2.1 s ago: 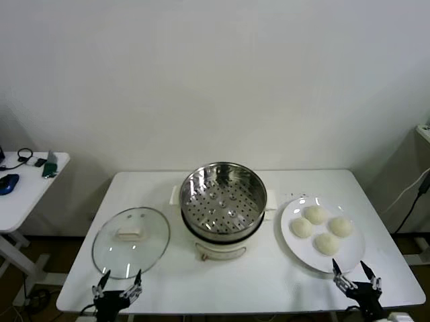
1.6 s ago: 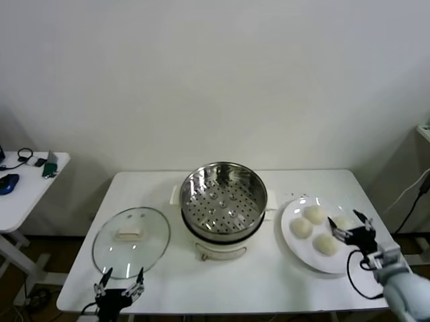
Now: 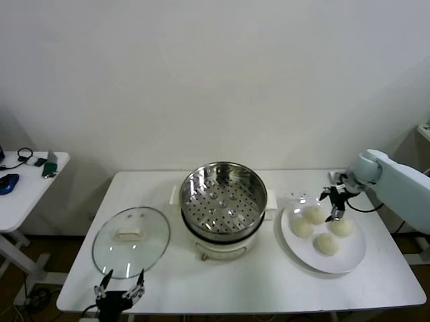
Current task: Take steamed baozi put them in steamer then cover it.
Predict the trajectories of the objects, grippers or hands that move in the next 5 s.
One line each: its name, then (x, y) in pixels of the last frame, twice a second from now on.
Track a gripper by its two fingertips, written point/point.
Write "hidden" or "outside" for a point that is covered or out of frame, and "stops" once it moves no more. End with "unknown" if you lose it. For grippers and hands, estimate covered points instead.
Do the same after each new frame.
white steamed baozi: (315, 215) (306, 203) (288, 181) (270, 159) (240, 160) (226, 181) (223, 187) stops
robot's right gripper: (319, 203)/(325, 224) (315, 204)/(320, 223) (311, 201)/(314, 217) (280, 148)/(290, 164) (222, 161)/(241, 171) (219, 182)/(238, 187) (213, 183)/(234, 189) (255, 150)/(275, 167) (313, 193)/(323, 216) (307, 211)/(312, 234) (303, 218)/(306, 236)

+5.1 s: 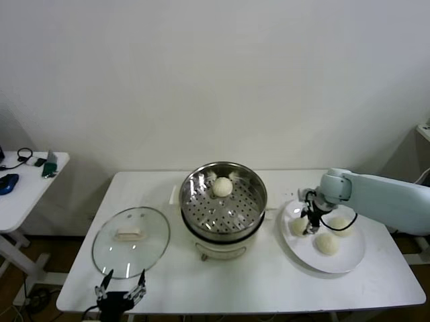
white steamed baozi: (300, 227) (298, 216) (285, 165) (225, 175) (206, 193) (203, 200) stops
white steamed baozi: (327, 243) (327, 243) (327, 243) (327, 243) (327, 243) (327, 243) (327, 243) (327, 243) (327, 243) (327, 243) (321, 228)
robot's left gripper: (113, 271)/(143, 271) (112, 270)/(142, 269) (113, 264)/(143, 263) (110, 261)/(141, 260) (110, 261)/(141, 259) (112, 260)/(143, 259) (114, 258)/(145, 257) (114, 259)/(145, 259) stops
robot's right gripper: (303, 219)/(305, 235) (300, 206)/(303, 219) (278, 152)/(282, 166) (217, 167)/(222, 181) (206, 190)/(211, 204) (201, 183)/(208, 205) (266, 158)/(277, 182) (323, 203)/(335, 228) (327, 228)/(337, 253) (326, 233)/(333, 255) (323, 233)/(329, 250)

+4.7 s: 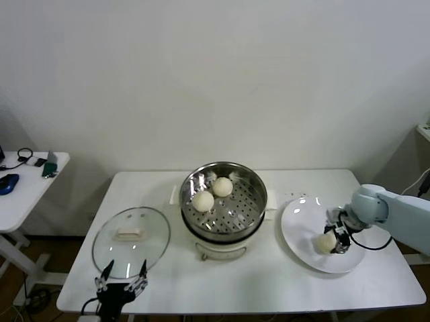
white steamed baozi: (327, 243) (317, 218) (275, 181) (231, 192) (225, 217) (223, 222) stops
robot's right gripper: (326, 235)/(332, 255) (318, 221)/(325, 238) (268, 153)/(283, 170) (217, 192)/(239, 201) (219, 217)/(239, 223) (217, 211)/(243, 219) (285, 159)/(306, 178) (339, 195)/(353, 219) (348, 212)/(358, 235) (342, 214)/(350, 237) (340, 215)/(346, 232)

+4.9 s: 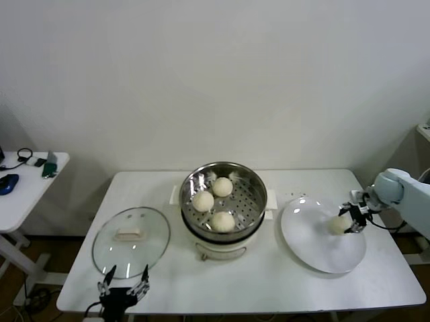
white steamed baozi: (339, 225) (329, 198) (266, 155) (245, 186) (244, 202) stops
robot's left gripper: (116, 267)/(146, 266) (117, 264)/(147, 263) (114, 262)/(145, 261) (110, 262)/(141, 260) (111, 261)/(142, 259) (110, 259)/(141, 258) (109, 247)/(140, 247) (111, 232)/(141, 233) (101, 225)/(132, 230) (91, 221)/(116, 232) (109, 232)/(121, 244)
robot's right gripper: (341, 216)/(346, 234) (327, 187)/(332, 204) (265, 148)/(271, 166) (246, 179)/(252, 197) (245, 192)/(251, 211) (241, 164)/(245, 188) (264, 114)/(250, 132) (333, 131)/(311, 141) (354, 204)/(330, 209) (341, 248)/(316, 250) (337, 262)/(311, 262)

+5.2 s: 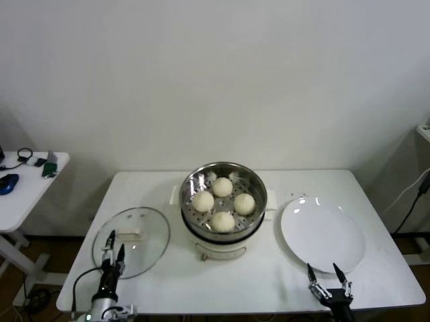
glass lid with cream handle: (131, 242) (131, 242) (131, 242) (130, 242) (121, 233) (113, 203) (163, 188) (208, 187) (222, 194) (224, 198) (223, 199)
robot's left gripper: (114, 232)/(123, 245) (119, 224)/(125, 237) (121, 218)/(126, 231) (125, 222)/(127, 227) (119, 218)/(120, 220) (95, 180)/(96, 181) (148, 162)/(149, 163) (202, 163)/(202, 165) (220, 169)/(220, 170) (219, 174)/(219, 176) (220, 175)/(220, 177)
robot's right gripper: (336, 265)/(310, 264) (335, 271)/(309, 270) (336, 274)/(309, 273) (336, 274)/(309, 273) (337, 274)/(310, 273) (339, 268)/(311, 268) (341, 261)/(313, 262) (343, 256)/(315, 256) (346, 255)/(318, 255) stops

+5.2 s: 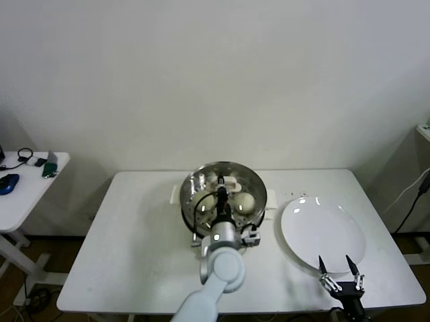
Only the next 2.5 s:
robot's left gripper: (220, 175)/(220, 177) (226, 171)/(227, 179) (226, 165)/(232, 185) (185, 173)/(199, 192) (136, 187)/(165, 197) (122, 225)/(151, 227)
robot's right gripper: (349, 257)/(321, 257) (349, 257)/(321, 257) (347, 257)/(319, 257) (349, 253)/(321, 252) (351, 247)/(322, 246) (350, 248)/(322, 246)

